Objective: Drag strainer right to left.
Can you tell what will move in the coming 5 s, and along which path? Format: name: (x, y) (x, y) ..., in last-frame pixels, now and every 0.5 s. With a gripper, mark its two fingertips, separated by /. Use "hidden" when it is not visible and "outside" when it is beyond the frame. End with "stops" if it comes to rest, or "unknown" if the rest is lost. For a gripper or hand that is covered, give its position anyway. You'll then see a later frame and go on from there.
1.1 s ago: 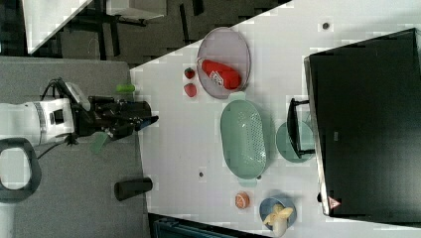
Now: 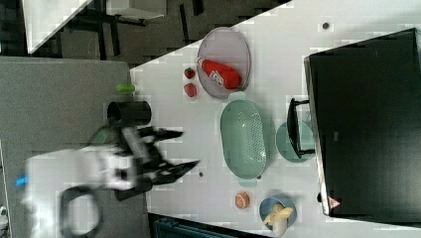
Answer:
green oval strainer: (244, 139) (244, 139) (244, 139) (244, 139) (240, 140) (228, 142) (213, 146) (197, 152) (187, 150) (177, 149) (172, 149)
black robot gripper: (184, 133)/(200, 161) (217, 130)/(228, 156) (244, 127)/(249, 152) (242, 129)/(246, 155) (237, 131)/(240, 157) (223, 133)/(225, 158) (209, 137)/(211, 160) (196, 141)/(198, 163) (186, 140)/(188, 161) (177, 139)/(179, 159) (160, 133)/(165, 154)

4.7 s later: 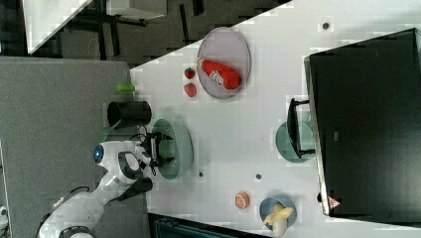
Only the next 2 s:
black robot gripper: (173, 138)/(175, 158) (150, 129)/(157, 151) (128, 121)/(139, 144) (116, 114)/(131, 140) (169, 118)/(191, 153)

